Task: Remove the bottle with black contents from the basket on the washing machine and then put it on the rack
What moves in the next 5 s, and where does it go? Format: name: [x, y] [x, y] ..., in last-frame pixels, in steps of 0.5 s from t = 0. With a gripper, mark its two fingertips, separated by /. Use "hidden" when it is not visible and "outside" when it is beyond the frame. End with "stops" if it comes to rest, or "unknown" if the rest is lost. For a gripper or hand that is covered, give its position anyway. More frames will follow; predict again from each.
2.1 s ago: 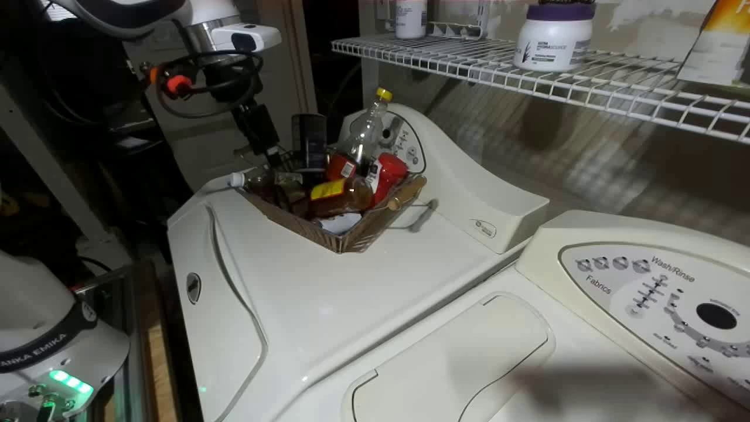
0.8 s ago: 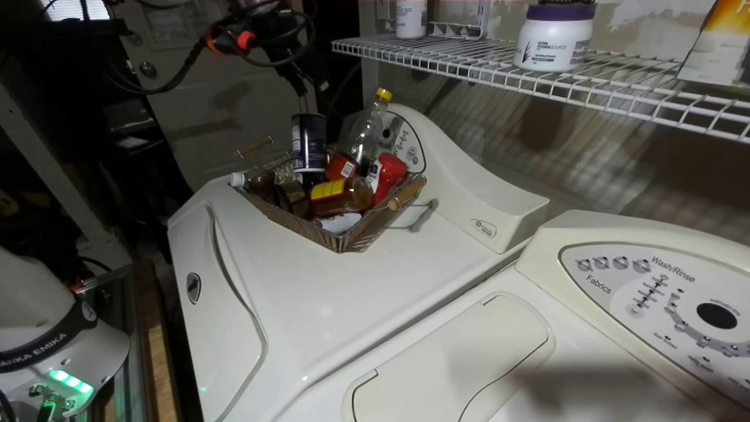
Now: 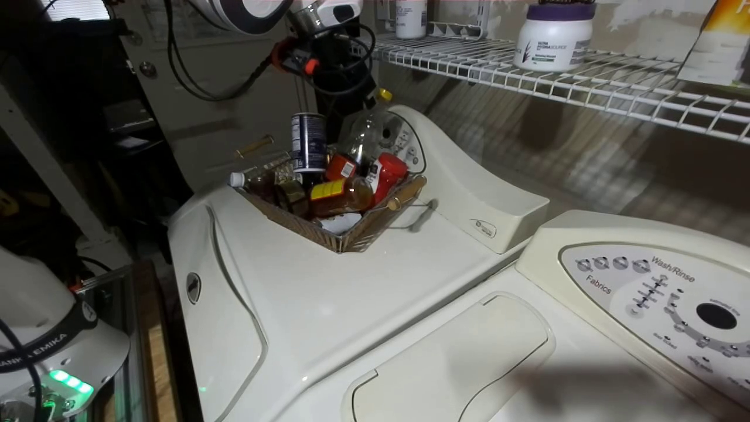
yellow-capped bottle with black liquid: [359, 143] [360, 143] [361, 144] [362, 144] [362, 144] [360, 144] [358, 142] [353, 132] [344, 109] [335, 81] [327, 33]
gripper: [371, 105]/[348, 97] [375, 112]/[358, 105] [375, 113]/[368, 110] [377, 114]/[365, 109] [382, 120]/[360, 111] [384, 118]/[370, 113] [381, 112]/[370, 109] [366, 99]/[356, 96] [352, 69]/[342, 66] [337, 30]/[327, 30] outside

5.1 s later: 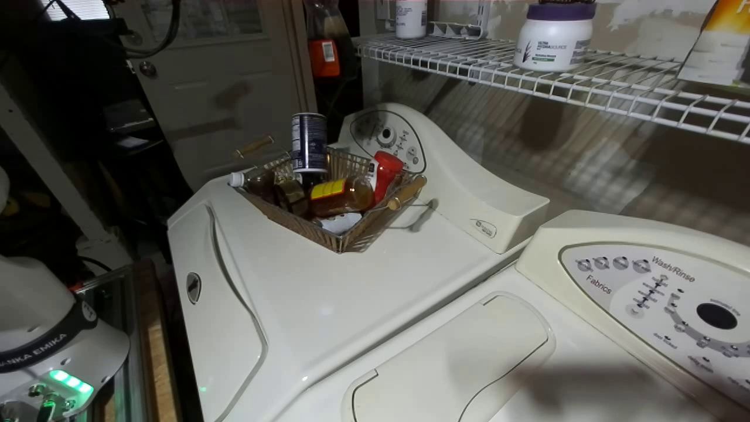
yellow-capped bottle with black liquid: [326, 26] [358, 6] [386, 5] [407, 6] [415, 9] stops

